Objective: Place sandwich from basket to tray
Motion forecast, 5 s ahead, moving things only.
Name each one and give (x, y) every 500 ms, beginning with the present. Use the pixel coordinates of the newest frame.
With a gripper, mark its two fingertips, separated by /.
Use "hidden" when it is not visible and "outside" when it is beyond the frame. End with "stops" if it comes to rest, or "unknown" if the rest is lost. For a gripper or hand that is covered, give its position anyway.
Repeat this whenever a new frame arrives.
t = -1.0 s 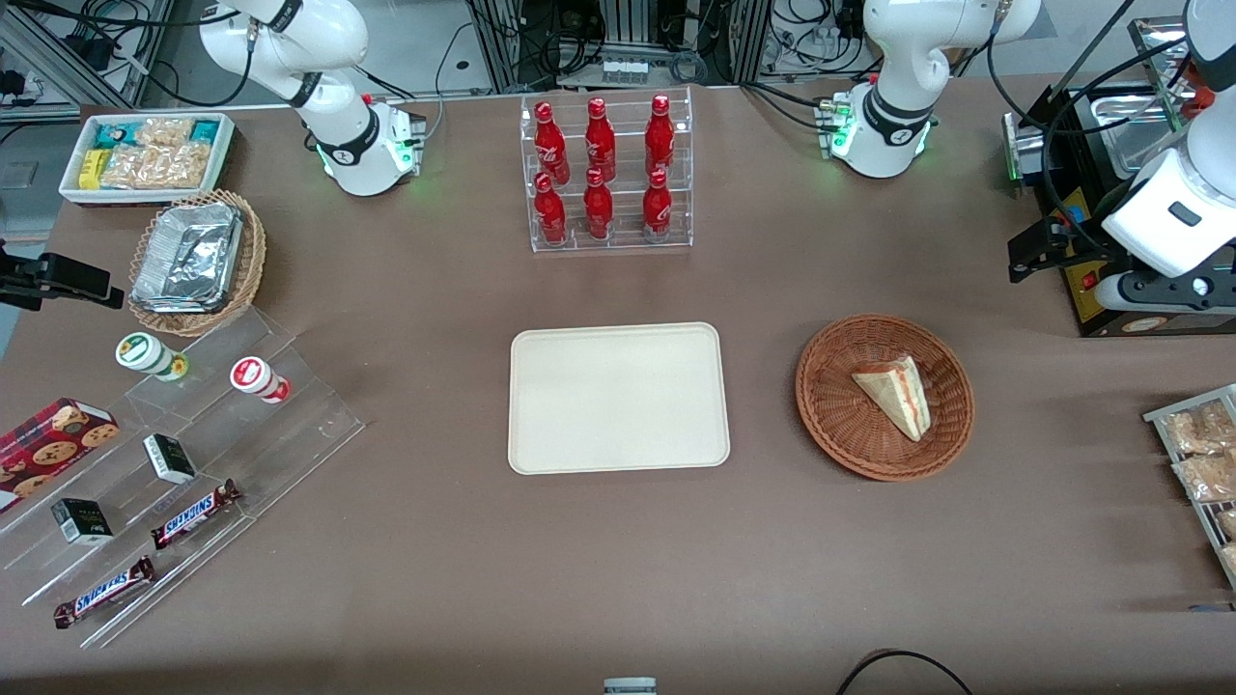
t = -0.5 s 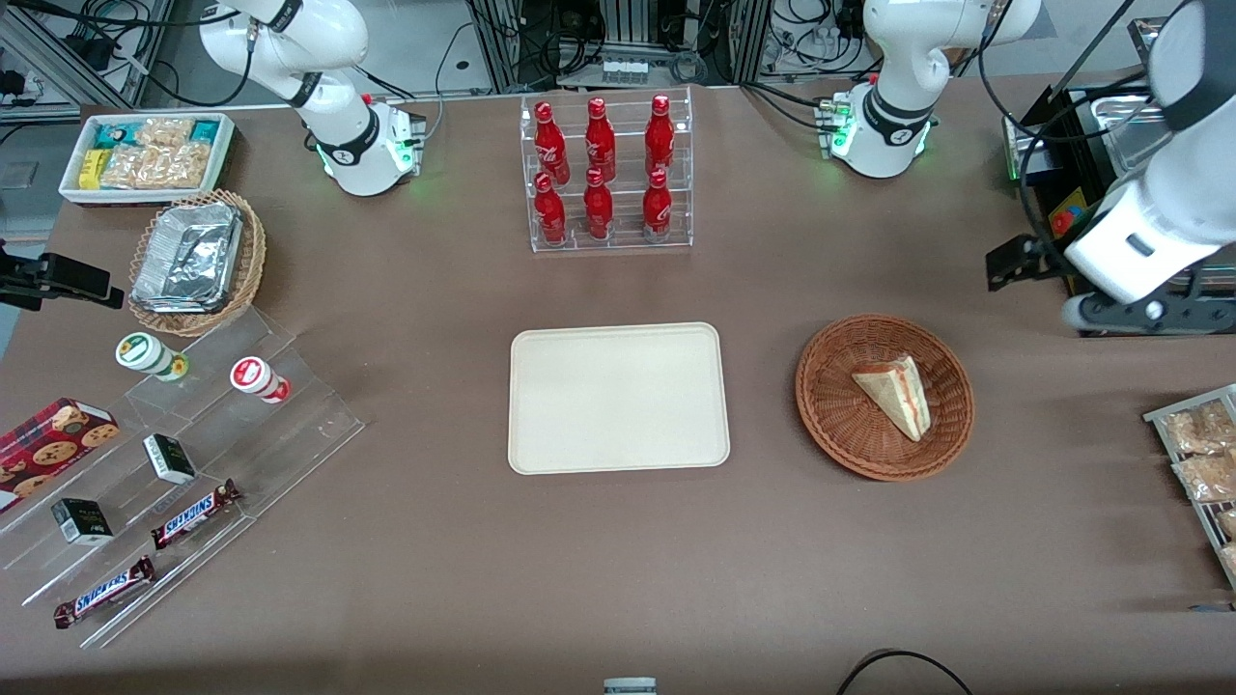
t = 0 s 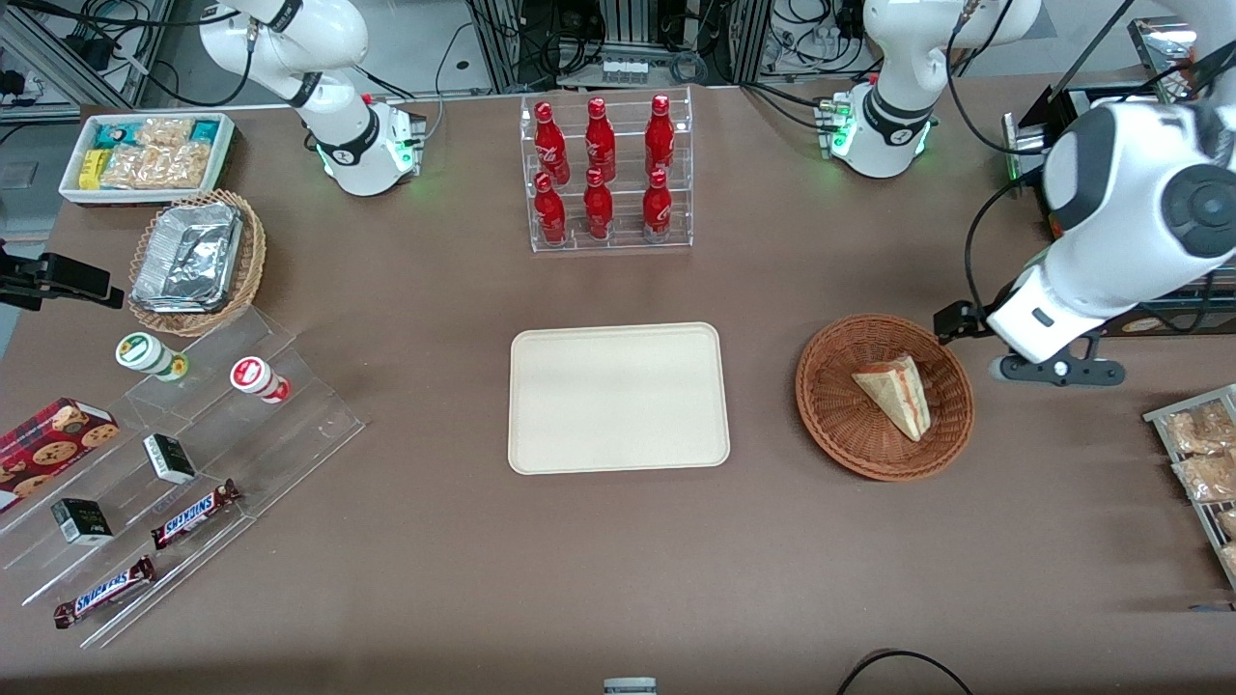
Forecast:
triangular sandwich: (894, 396) (894, 396) (894, 396) (894, 396) (894, 397) (893, 400) (869, 403) (789, 407) (685, 406) (634, 401) (623, 398)
gripper: (944, 339)/(1011, 342) (916, 358)/(975, 356) (899, 374)/(944, 349) (891, 379)/(923, 344) (882, 387)/(912, 353) (890, 384)/(901, 372) (878, 381)/(885, 376) (783, 383)/(791, 380) (668, 372)/(676, 369) (619, 367)/(627, 364) (615, 370)/(622, 367)

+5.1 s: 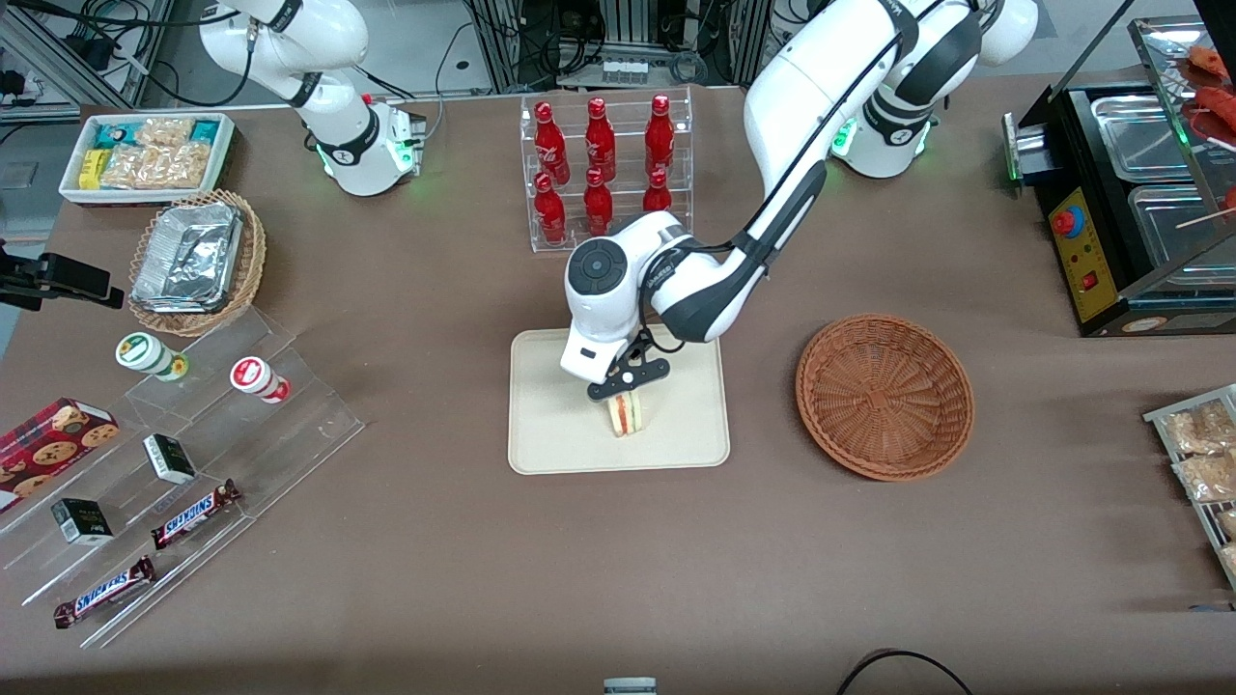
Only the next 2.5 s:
gripper: (613, 371)/(621, 368) (600, 377)/(628, 367) (593, 371)/(646, 352) (671, 386)/(733, 374) (833, 389)/(902, 390) (921, 349)/(994, 352)

